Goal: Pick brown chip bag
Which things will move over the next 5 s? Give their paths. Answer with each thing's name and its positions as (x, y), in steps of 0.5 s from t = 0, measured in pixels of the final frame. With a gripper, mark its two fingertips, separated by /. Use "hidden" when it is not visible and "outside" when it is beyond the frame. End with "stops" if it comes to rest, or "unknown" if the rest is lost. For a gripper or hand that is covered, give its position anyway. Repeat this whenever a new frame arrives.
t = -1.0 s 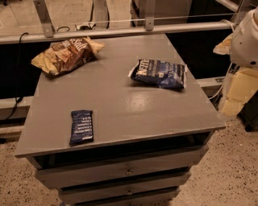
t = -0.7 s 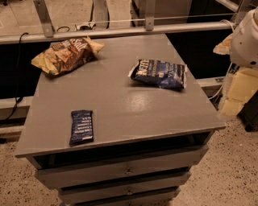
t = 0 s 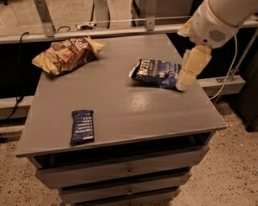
brown chip bag: (67, 56) (67, 56) (67, 56) (67, 56) (67, 56) (67, 56) (67, 56) (67, 54) (66, 53) (72, 48) (84, 40)
robot gripper with yellow fingers: (181, 89)/(178, 80) (153, 68)/(152, 61) (137, 59)/(136, 53) (129, 58)/(128, 51) (108, 56)/(109, 47) (93, 53)/(95, 45) (79, 55)/(81, 46) (77, 57)/(80, 48) (75, 60)/(78, 50) (83, 51)/(84, 46) (93, 36)/(94, 31)

